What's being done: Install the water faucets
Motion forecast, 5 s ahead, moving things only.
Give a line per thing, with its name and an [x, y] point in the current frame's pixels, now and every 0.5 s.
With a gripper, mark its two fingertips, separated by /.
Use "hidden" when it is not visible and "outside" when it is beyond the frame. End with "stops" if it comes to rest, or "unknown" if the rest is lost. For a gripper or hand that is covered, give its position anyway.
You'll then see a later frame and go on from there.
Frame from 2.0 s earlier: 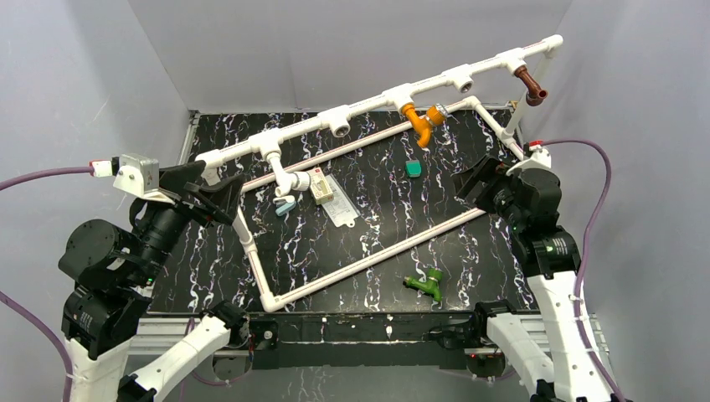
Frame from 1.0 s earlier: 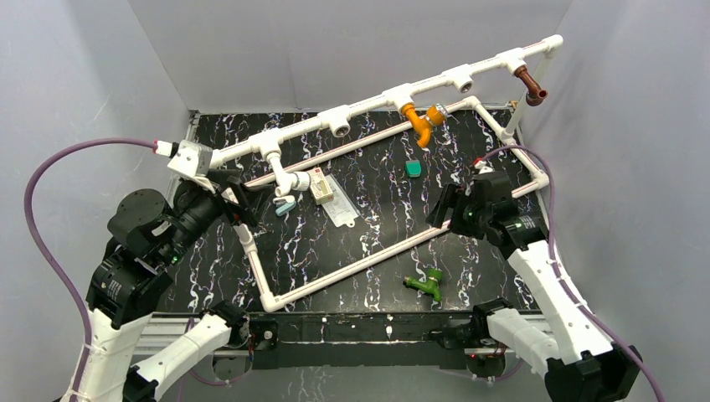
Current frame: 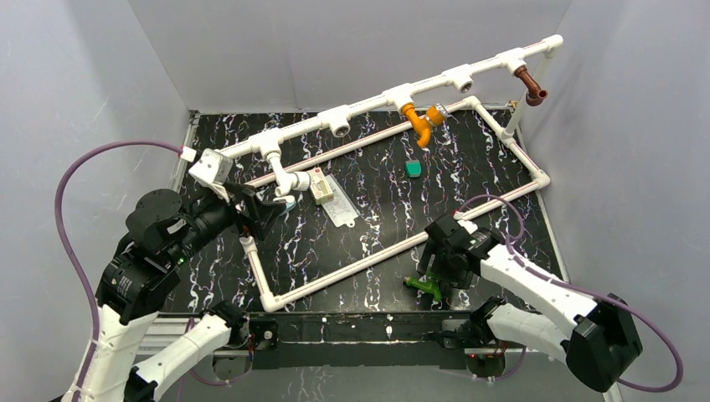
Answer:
green faucet: [426, 284] [426, 284] [426, 282] [418, 268] [375, 267] [334, 271] [315, 274] [312, 277] [312, 276] [312, 268] [317, 258]
left gripper: [263, 240]/[285, 204] [264, 247]/[287, 214] [257, 251]/[280, 217] [256, 268]/[278, 239] [287, 279]/[302, 265] [301, 286]/[309, 275] [303, 290]/[309, 281] [301, 291]/[307, 283] [301, 289]/[306, 284] [303, 286]/[306, 279] [307, 276]/[307, 271]
right gripper: [444, 283]/[419, 271] [441, 283]/[422, 274] [438, 280]/[424, 273] [429, 265]/[415, 258] [382, 263]/[369, 257] [339, 266]/[325, 262] [320, 269]/[305, 265] [316, 271]/[300, 267] [315, 272]/[300, 266] [315, 272]/[306, 264] [329, 272]/[329, 265]

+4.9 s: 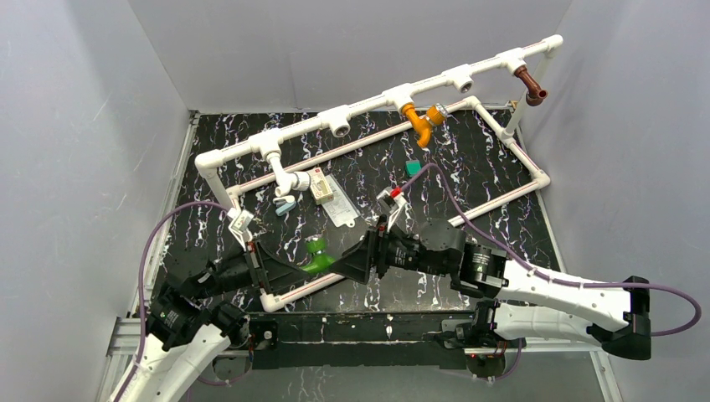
green faucet: [317, 258] [315, 258] [313, 260] [312, 263] [313, 262] [328, 250] [355, 220] [385, 180] [369, 169] [363, 168] [360, 165]
left gripper: [307, 276]/[307, 271] [305, 276]/[304, 270] [304, 280]/[302, 272] [303, 283]/[302, 274] [304, 285]/[303, 274] [302, 273]/[299, 258] [306, 221]/[305, 209] [292, 166]/[309, 139] [285, 86]/[227, 81] [265, 80]/[206, 85] [258, 88]/[200, 97]
right gripper: [331, 271]/[330, 265] [320, 276]/[324, 261] [318, 275]/[322, 263] [318, 273]/[322, 265] [320, 273]/[323, 265] [334, 262]/[338, 254] [359, 234]/[364, 225] [385, 197]/[394, 186] [370, 186]/[381, 174] [363, 183]/[374, 171] [362, 181]/[372, 170]

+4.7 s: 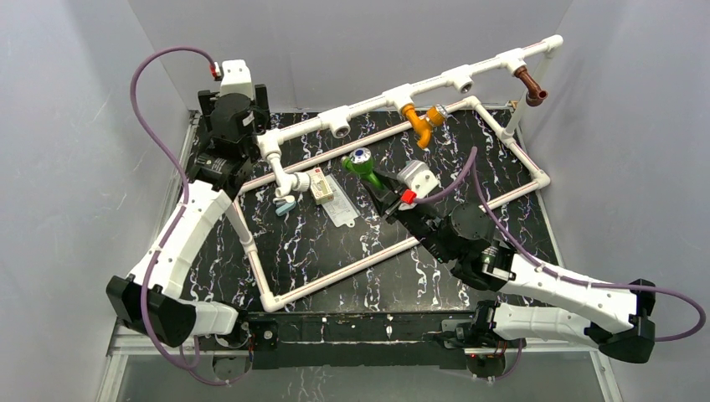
green faucet: [362, 167] [359, 164] [357, 160] [357, 154] [359, 150] [355, 150] [352, 149] [350, 149] [348, 149] [349, 148] [353, 145]
left gripper: [261, 86]/[203, 91] [257, 90]/[198, 99] [253, 93]/[194, 106] [249, 93]/[192, 108] stops
right gripper: [362, 182]/[373, 170] [362, 181]/[372, 171] [361, 178]/[371, 170] [361, 173]/[371, 165] [362, 169]/[372, 162] [358, 167]/[368, 160] [355, 165]/[365, 157] [353, 165]/[363, 155] [353, 165]/[362, 154] [353, 163]/[363, 154] [352, 159]/[365, 155]

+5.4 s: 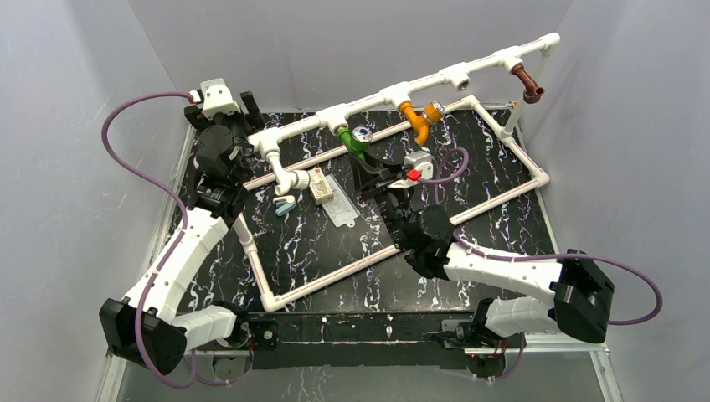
right gripper: [349, 154]/[364, 153] [349, 152]/[361, 153] [348, 149]/[358, 153] [348, 149]/[358, 154] [349, 150]/[358, 154] [349, 150]/[358, 154] [352, 148]/[359, 154] [352, 150]/[363, 159] [373, 168]/[392, 175] [391, 192]/[419, 159] [388, 186]/[397, 154]

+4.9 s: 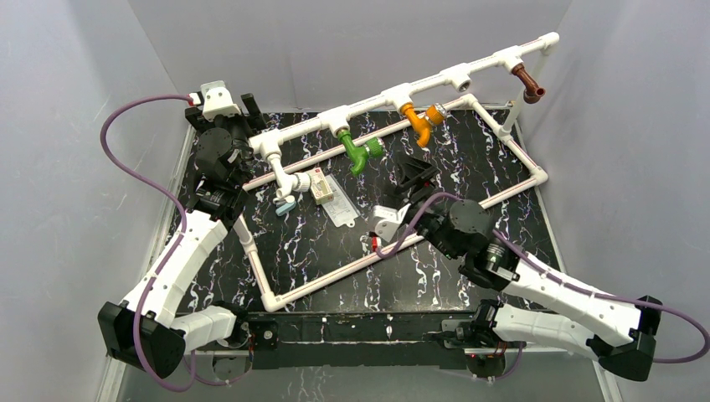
green faucet: [358, 150] [358, 150] [358, 150] [358, 150] [358, 150] [356, 150] [355, 149] [352, 151] [349, 164] [360, 188] [376, 208]
left gripper: [247, 94]/[190, 110] [247, 94]/[190, 110] [247, 94]/[190, 110] [247, 94]/[190, 110] [247, 94]/[190, 110] [247, 94]/[190, 110] [247, 94]/[190, 110] [247, 94]/[190, 110] [247, 94]/[190, 110] [247, 94]/[190, 109] [239, 79]/[180, 97]
right gripper: [391, 189]/[401, 155] [370, 166]/[373, 145] [361, 159]/[361, 144] [355, 157]/[355, 147] [355, 157]/[356, 145] [358, 158]/[354, 142] [367, 150]/[354, 145] [365, 147]/[348, 154] [359, 163]/[345, 165] [368, 189]/[357, 188] [385, 206]/[374, 209]

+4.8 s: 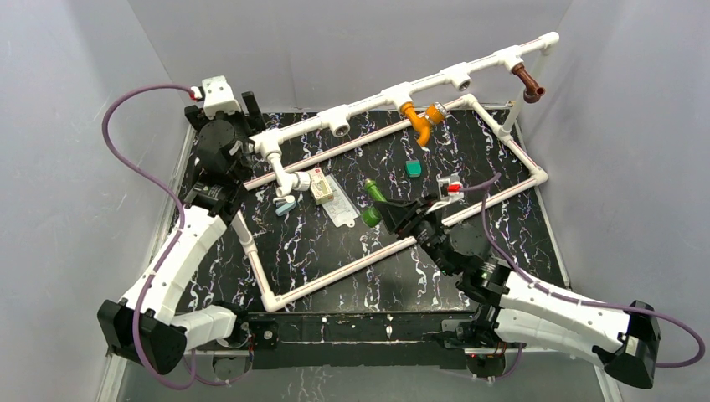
green faucet: [375, 203] [379, 216] [370, 237] [356, 256] [336, 271] [317, 280] [311, 281] [309, 284] [306, 278] [297, 264] [286, 247]
left gripper: [247, 92]/[190, 108] [227, 57]/[164, 79] [244, 135]/[232, 122] [261, 225]/[278, 201] [281, 275]/[290, 264] [298, 289]/[299, 279] [300, 290]/[298, 281] [300, 291]/[298, 283] [298, 286]/[296, 279] [291, 274]/[286, 266] [280, 259]/[273, 249]
right gripper: [384, 202]/[373, 203] [387, 213]/[376, 217] [375, 231]/[369, 242] [358, 247]/[355, 262] [334, 263]/[334, 277] [315, 272]/[315, 287] [307, 273]/[307, 290] [306, 271]/[307, 294] [315, 261]/[314, 295] [332, 252]/[326, 282] [330, 246]/[328, 258]

